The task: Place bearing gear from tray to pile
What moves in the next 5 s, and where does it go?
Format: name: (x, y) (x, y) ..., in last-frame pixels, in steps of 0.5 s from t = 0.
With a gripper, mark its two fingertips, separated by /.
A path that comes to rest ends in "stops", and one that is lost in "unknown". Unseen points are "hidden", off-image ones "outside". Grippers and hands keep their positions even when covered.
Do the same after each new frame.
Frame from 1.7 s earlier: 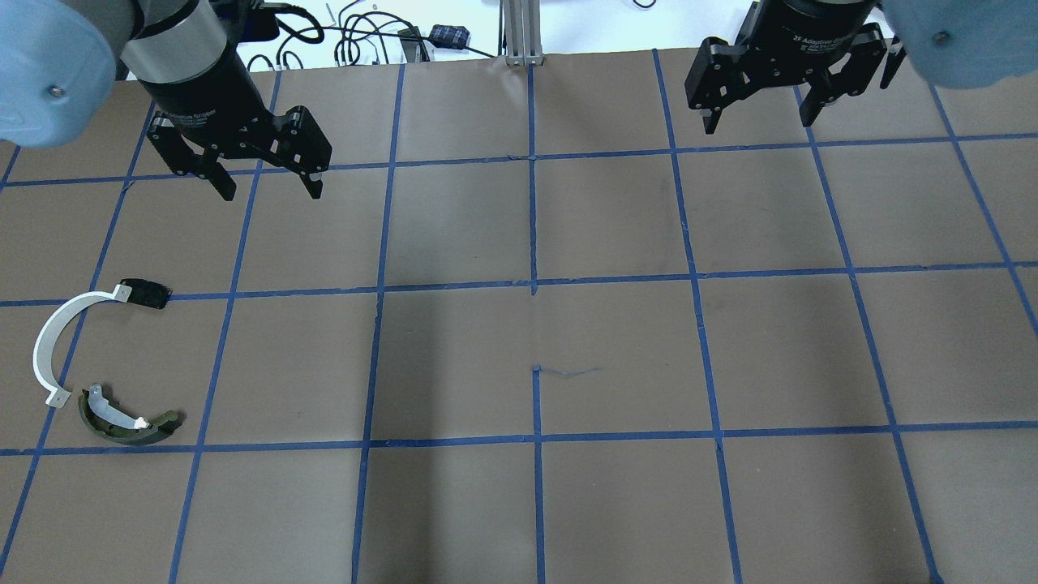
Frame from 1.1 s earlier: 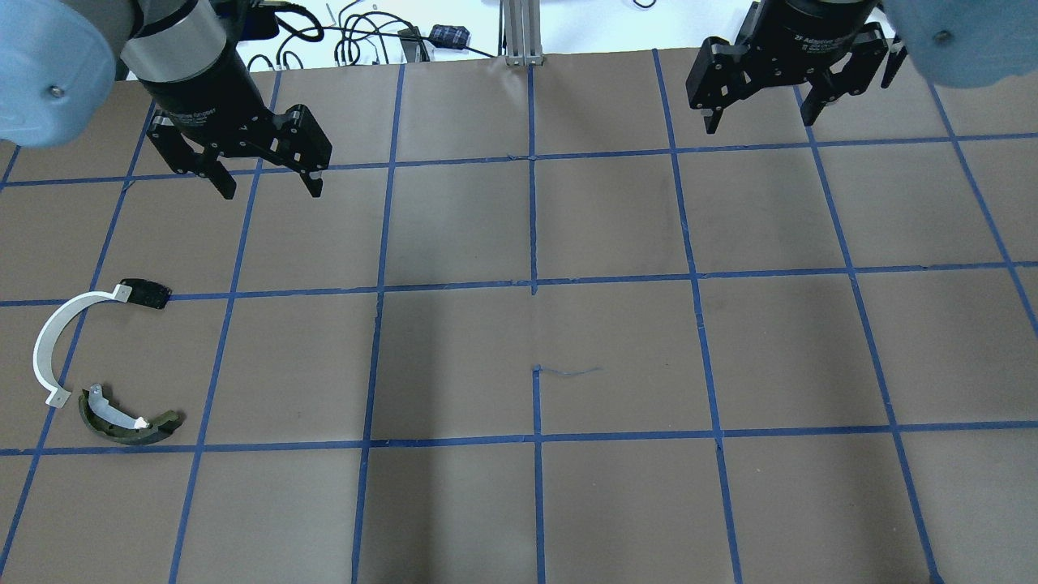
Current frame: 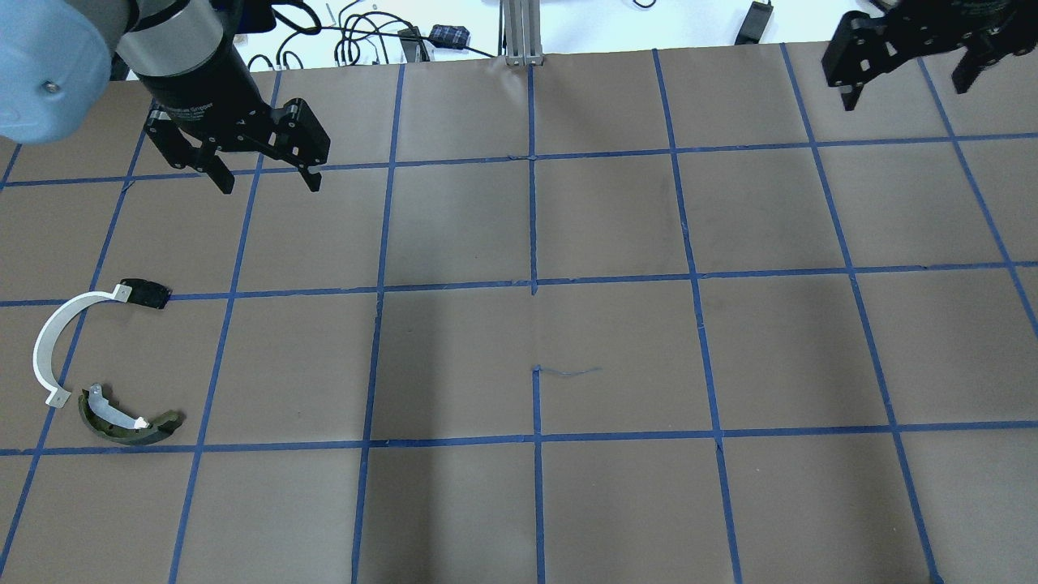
robot's right gripper: (866, 99)/(972, 81) outside outside outside outside outside outside outside outside outside (971, 171)/(994, 168)

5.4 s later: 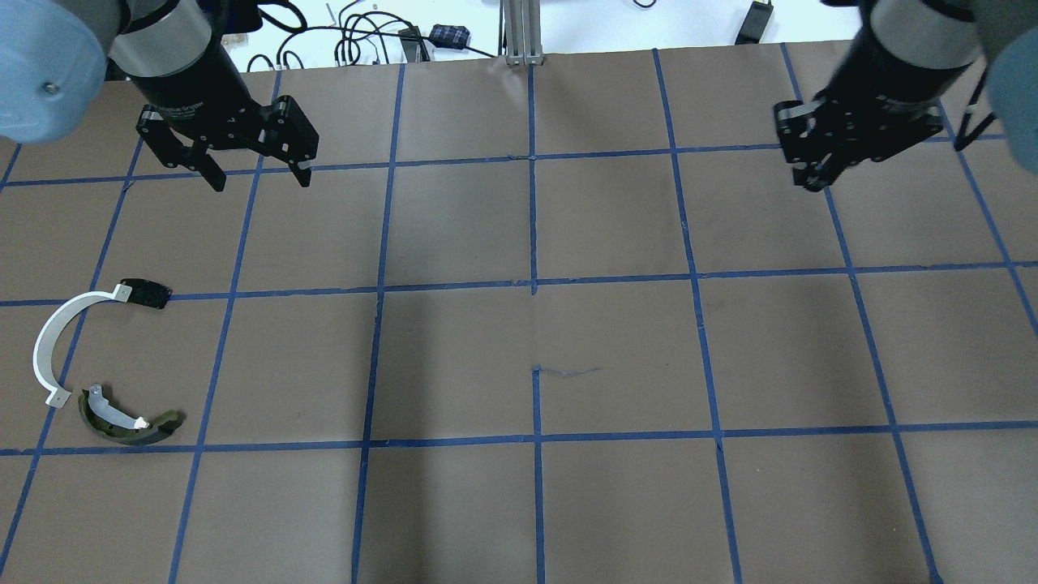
small black bearing gear: (813, 183) (632, 219) (537, 257) (493, 297) (491, 298) (491, 298) (491, 298) (491, 298) (491, 298) (490, 298) (451, 277)
robot's left gripper: (223, 189)/(302, 184) (226, 188)/(304, 183) (236, 196)/(312, 190) (246, 209)/(320, 203) (321, 229)/(391, 225) (421, 259)/(482, 259) (446, 278)/(503, 282) (458, 283)/(511, 288) (464, 287)/(506, 291) (480, 293)/(492, 295) (468, 272)/(481, 274)
robot's right gripper: (804, 176)/(828, 176) (600, 212)/(620, 213) (519, 255)/(539, 254) (502, 239)/(559, 232) (606, 150)/(678, 147) (799, 126)/(878, 116) (1017, 168)/outside outside outside outside outside

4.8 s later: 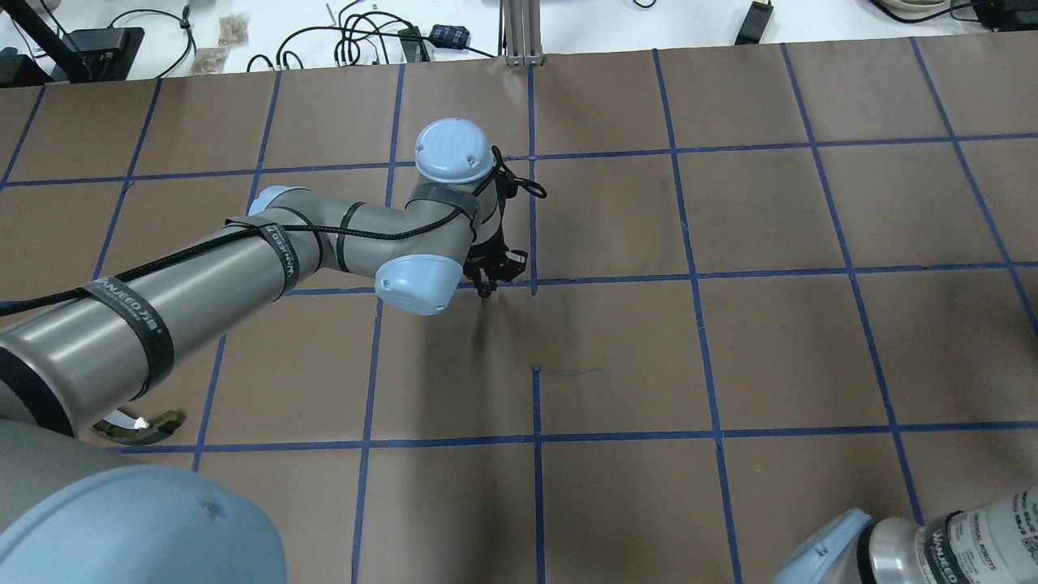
small black bearing gear: (485, 290) (394, 254) (289, 236) (180, 260) (126, 292) (125, 322) (127, 337) stops
robot's left gripper: (478, 284)/(491, 286) (424, 244)/(437, 246) (277, 229)/(290, 231) (172, 252)/(185, 254) (101, 310)/(112, 311) (106, 332)/(117, 331) (130, 333)/(141, 332) (129, 333)/(149, 331) (116, 323)/(162, 321) (89, 301)/(141, 300) (78, 223)/(135, 223)
robot's right gripper: outside outside outside outside outside outside (969, 193)/(972, 175) (730, 202)/(743, 187) (556, 244)/(572, 234) (504, 259)/(520, 249) (506, 248)/(557, 222)

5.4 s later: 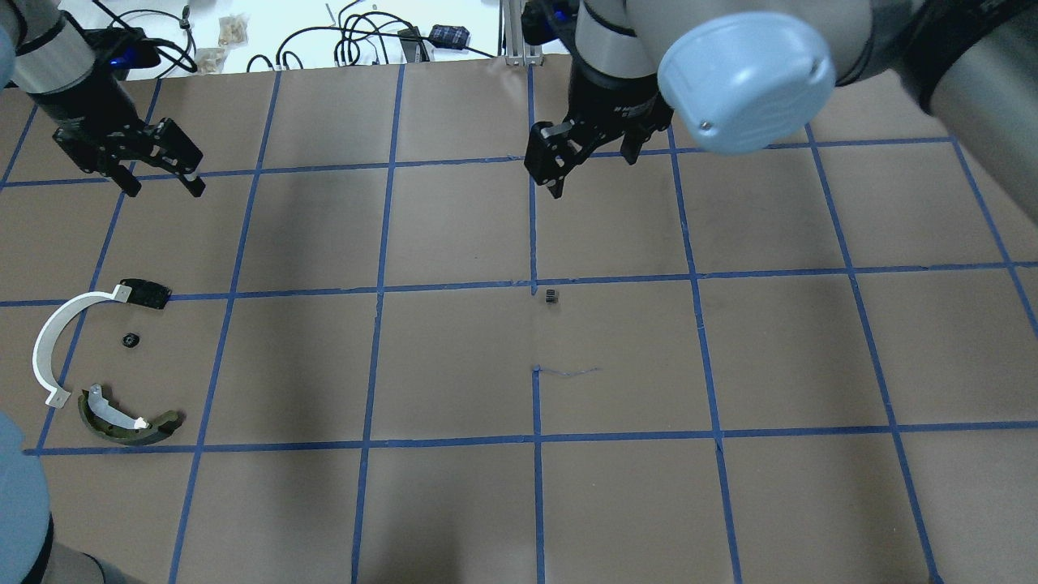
small black bearing gear: (551, 295) (550, 305) (550, 307) (550, 307) (550, 307) (549, 306) (548, 305) (400, 296) (244, 286) (152, 298) (141, 325)
robot's left gripper: (139, 195)/(199, 194) (280, 188)/(342, 191) (403, 242)/(463, 243) (471, 275)/(530, 271) (507, 297)/(563, 293) (520, 309)/(567, 306) (541, 307)/(549, 307) (476, 266)/(485, 266) (253, 251)/(262, 251) (130, 308)/(138, 308) (134, 330)/(142, 330)
robot's right gripper: (557, 194)/(626, 162) (639, 139)/(716, 107) (679, 120)/(759, 91) (674, 115)/(753, 92) (671, 125)/(751, 109) (674, 129)/(755, 113) stops

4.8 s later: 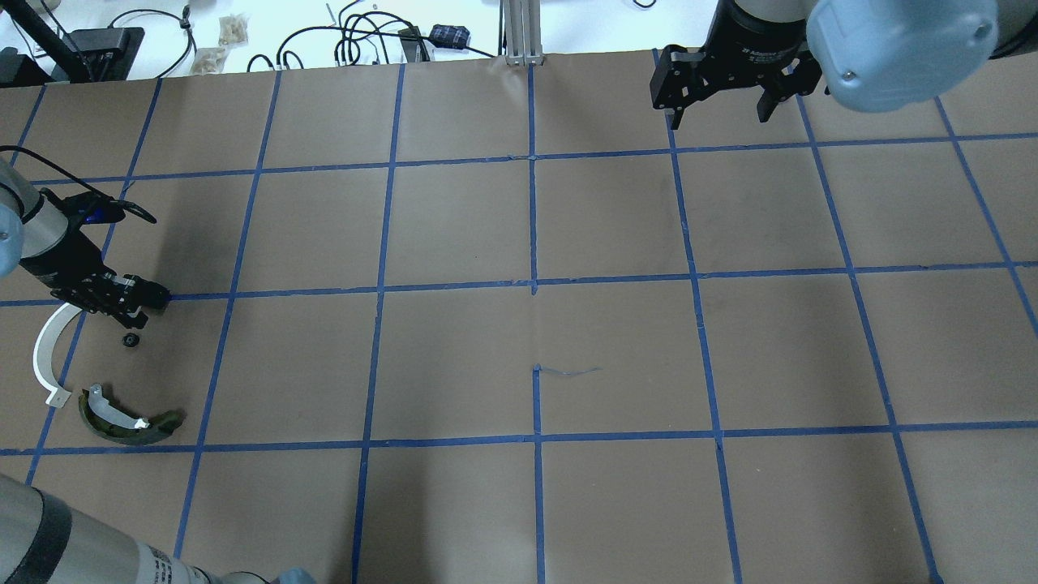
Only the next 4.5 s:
small black bearing gear: (138, 321) (142, 331) (130, 343) (139, 352) stops
robot's left gripper: (131, 326)/(139, 326) (138, 334)/(145, 334) (125, 347)/(132, 347) (114, 347)/(136, 346) (90, 331)/(135, 329) (80, 247)/(139, 248) (96, 147)/(165, 153) (196, 129)/(274, 132) (221, 181)/(300, 180) (223, 202)/(302, 201)

